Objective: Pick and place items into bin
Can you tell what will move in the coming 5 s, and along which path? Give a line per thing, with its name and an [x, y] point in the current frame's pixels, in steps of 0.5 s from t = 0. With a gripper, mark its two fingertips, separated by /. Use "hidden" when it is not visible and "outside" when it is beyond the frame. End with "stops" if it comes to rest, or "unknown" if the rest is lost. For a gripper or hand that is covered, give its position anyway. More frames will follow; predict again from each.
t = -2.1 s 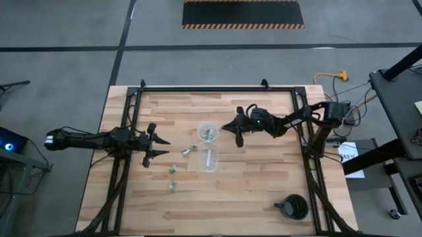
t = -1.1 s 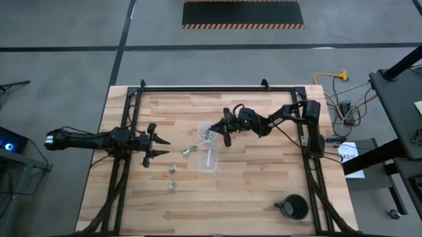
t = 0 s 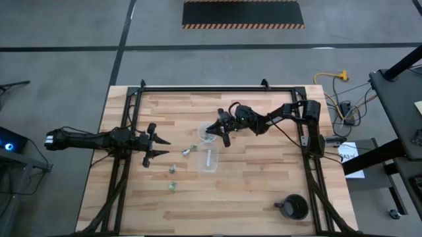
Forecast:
robot's right gripper: [206, 131]/[206, 130] [203, 131]/[202, 125] [196, 126]/[196, 121] [197, 138]/[197, 132] [209, 139]/[209, 132] [234, 141]/[234, 134] [244, 141]/[244, 133] [254, 139]/[254, 132] [261, 144]/[259, 136] [262, 146]/[261, 138] [264, 141]/[263, 133]

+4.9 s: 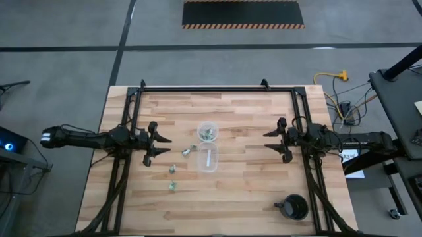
robot's left gripper: [172, 142]/[171, 149] [176, 143]/[175, 150] [180, 146]/[180, 152] [183, 148]/[182, 154] [185, 155]/[184, 161] [188, 164]/[187, 170] [181, 175]/[180, 182] [174, 182]/[174, 189] [174, 182]/[174, 189] [181, 189]/[181, 189] [198, 173]/[198, 174]

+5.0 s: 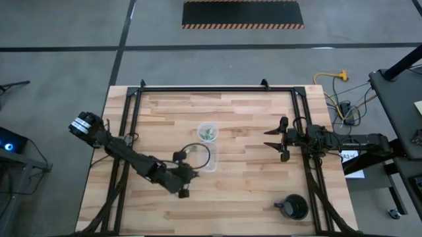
robot's left gripper: [198, 173]/[198, 174] [210, 149]/[210, 149] [203, 130]/[203, 130] [204, 127]/[204, 127] [204, 125]/[205, 125] [205, 126]/[206, 127] [204, 125]/[207, 129] [204, 125]/[207, 131] [196, 131]/[198, 138] [182, 151]/[183, 157] [175, 159]/[177, 164]

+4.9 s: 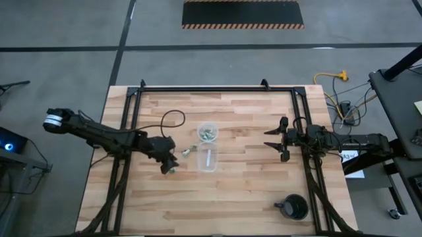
green wrapped candy: [172, 169] hidden hidden hidden hidden hidden hidden [207, 162] hidden hidden hidden
robot's left gripper: [178, 159]/[179, 164] [175, 161]/[177, 166] [173, 164]/[175, 170] [172, 165]/[175, 171] [173, 166]/[176, 171] [172, 166]/[175, 172] [174, 169]/[174, 170] [195, 169]/[195, 169] [212, 140]/[212, 140] [211, 128]/[211, 128] [210, 127]/[210, 128]

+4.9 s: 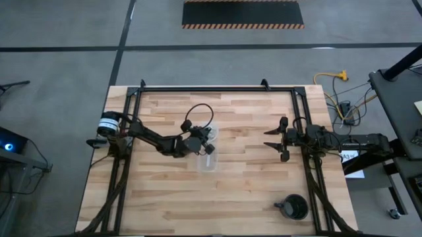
robot's left gripper: [210, 128]/[210, 128] [210, 127]/[211, 128] [211, 128]/[212, 129] [203, 129]/[204, 131] [202, 133]/[202, 134] [202, 132]/[203, 134] [202, 133]/[202, 134] [202, 133]/[202, 134] [202, 133]/[203, 134] [200, 127]/[206, 139] [199, 126]/[207, 141]

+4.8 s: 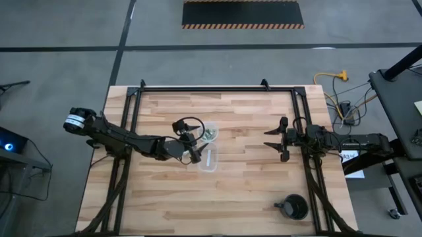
robot's left gripper: [199, 126]/[207, 141] [201, 131]/[207, 147] [190, 137]/[196, 152] [185, 140]/[192, 153] [184, 142]/[190, 156] [183, 144]/[190, 157] [183, 145]/[190, 157] [186, 149]/[188, 153] [190, 146]/[190, 146] [203, 137]/[203, 137] [207, 128]/[207, 128]

